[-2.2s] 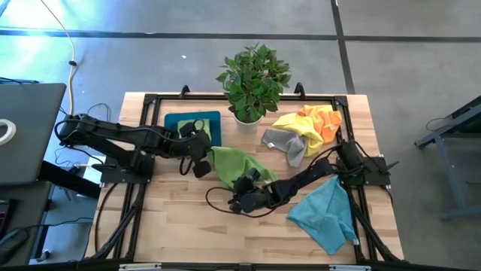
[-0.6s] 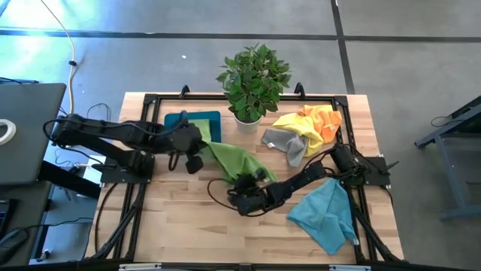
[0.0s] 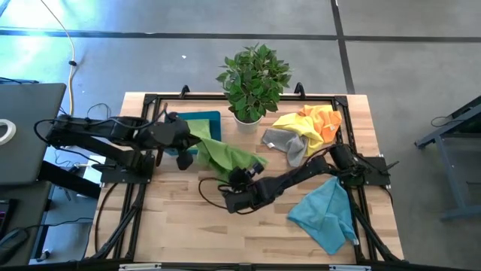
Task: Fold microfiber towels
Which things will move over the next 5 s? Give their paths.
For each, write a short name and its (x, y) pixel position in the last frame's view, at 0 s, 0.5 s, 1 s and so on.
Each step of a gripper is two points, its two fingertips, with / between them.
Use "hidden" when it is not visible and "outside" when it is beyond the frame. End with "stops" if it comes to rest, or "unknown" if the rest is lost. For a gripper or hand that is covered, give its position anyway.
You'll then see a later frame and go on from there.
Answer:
green microfiber towel: (227, 159) (222, 158) (222, 158) (224, 158) (225, 158) (225, 157) (226, 157) (220, 156) (217, 158) (219, 166) (223, 174)
robot's left gripper: (201, 140)/(201, 140) (197, 140)/(197, 140) (198, 139)/(198, 139) (205, 138)/(205, 138) (205, 137)/(205, 137) (205, 135)/(205, 135) (208, 138)/(208, 138) (200, 132)/(200, 132) (197, 137)/(197, 137) (188, 165)/(188, 165) (185, 163)/(185, 164)
robot's right gripper: (233, 170)/(235, 168) (231, 171)/(235, 168) (255, 162)/(260, 159) (235, 166)/(239, 163) (219, 169)/(227, 162) (217, 166)/(225, 160) (222, 168)/(231, 163) (231, 171)/(238, 166) (236, 172)/(236, 171) (247, 178)/(247, 178) (251, 173)/(251, 173)

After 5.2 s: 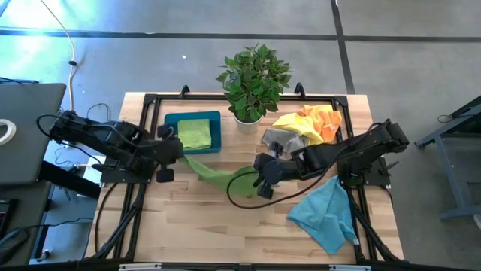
green microfiber towel: (224, 178) (220, 149) (227, 163) (231, 190) (235, 204) (236, 203) (236, 199) (237, 196) stops
robot's left gripper: (184, 155)/(184, 155) (181, 126)/(181, 126) (183, 165)/(183, 165) (182, 210)/(182, 210) (180, 218)/(180, 218) (193, 200)/(193, 200) (199, 185)/(199, 185) (206, 166)/(206, 166) stops
robot's right gripper: (253, 168)/(253, 168) (263, 143)/(263, 143) (262, 177)/(262, 177) (259, 224)/(259, 224) (265, 243)/(265, 243) (272, 234)/(272, 234) (270, 223)/(270, 223) (274, 203)/(274, 203) (275, 197)/(275, 197) (280, 199)/(281, 194) (284, 194)/(285, 190)

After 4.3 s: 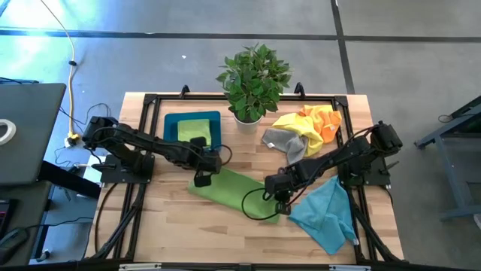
robot's left gripper: (208, 162)/(208, 162) (208, 163)/(208, 163) (208, 164)/(208, 164) (199, 159)/(200, 164) (208, 180)/(207, 186) (198, 181)/(198, 187) (202, 196)/(202, 202) stops
robot's right gripper: (276, 199)/(276, 197) (283, 197)/(284, 193) (279, 196)/(280, 190) (281, 187)/(284, 181) (267, 194)/(273, 191) (271, 199)/(277, 197) (267, 183)/(273, 179) (280, 195)/(289, 193) (280, 197)/(289, 195) (278, 197)/(287, 195) (275, 197)/(283, 196)

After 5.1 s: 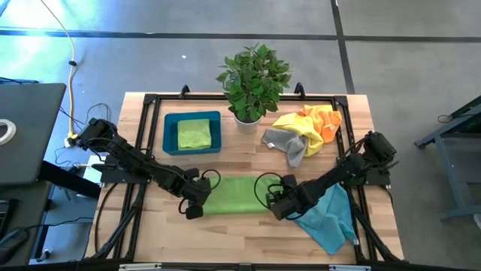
robot's left gripper: (202, 196)/(203, 201) (203, 195)/(203, 200) (202, 195)/(203, 200) (202, 195)/(203, 200) (200, 193)/(201, 199) (199, 193)/(199, 199) (199, 191)/(200, 197) (199, 191)/(200, 197) (202, 189)/(204, 193) (208, 195)/(212, 200) (228, 197)/(229, 205)
robot's right gripper: (276, 196)/(283, 195) (281, 195)/(281, 195) (301, 185)/(301, 185) (275, 186)/(275, 186) (244, 191)/(244, 191) (232, 196)/(232, 196) (222, 198)/(226, 195) (242, 199)/(247, 194) (275, 189)/(280, 184) (263, 196)/(268, 194) (265, 200)/(271, 196)

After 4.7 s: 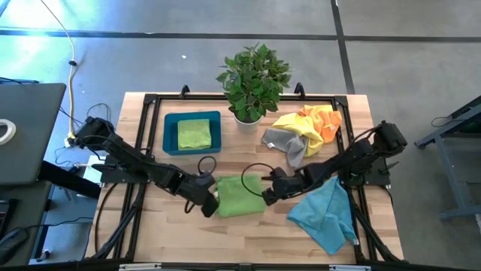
green microfiber towel: (239, 196) (235, 196) (231, 196) (228, 196) (228, 196) (227, 196) (228, 194) (228, 191) (231, 183) (231, 159) (219, 134)
robot's left gripper: (214, 197)/(218, 203) (229, 197)/(229, 206) (216, 196)/(218, 204) (205, 195)/(211, 199) (198, 200)/(205, 202) (200, 200)/(211, 202) (201, 198)/(211, 198) (208, 188)/(209, 189) (213, 181)/(213, 181) (225, 143)/(225, 143) (207, 121)/(208, 121)
robot's right gripper: (264, 198)/(271, 195) (265, 201)/(271, 196) (266, 200)/(272, 195) (264, 196)/(270, 191) (263, 193)/(268, 188) (263, 194)/(268, 188) (263, 194)/(268, 188) (263, 193)/(268, 186) (264, 193)/(268, 186) (263, 190)/(269, 184) (261, 177)/(268, 173)

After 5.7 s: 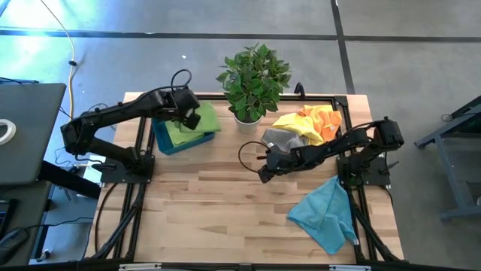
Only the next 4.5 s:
green microfiber towel: (198, 118) (184, 125) stops
robot's left gripper: (180, 111)/(180, 112) (166, 124)/(167, 124) (163, 130)/(166, 132) (169, 137)/(175, 139) (216, 139)/(219, 143) (228, 148)/(230, 152) (228, 149)/(230, 153) (228, 151)/(230, 156) (227, 162)/(228, 167) (227, 162)/(228, 168)
robot's right gripper: (261, 172)/(267, 168) (261, 172)/(267, 168) (260, 174)/(267, 170) (264, 172)/(269, 167) (290, 172)/(294, 164) (293, 171)/(296, 162) (297, 161)/(298, 157) (291, 167)/(291, 167) (286, 170)/(287, 168) (292, 172)/(296, 163)

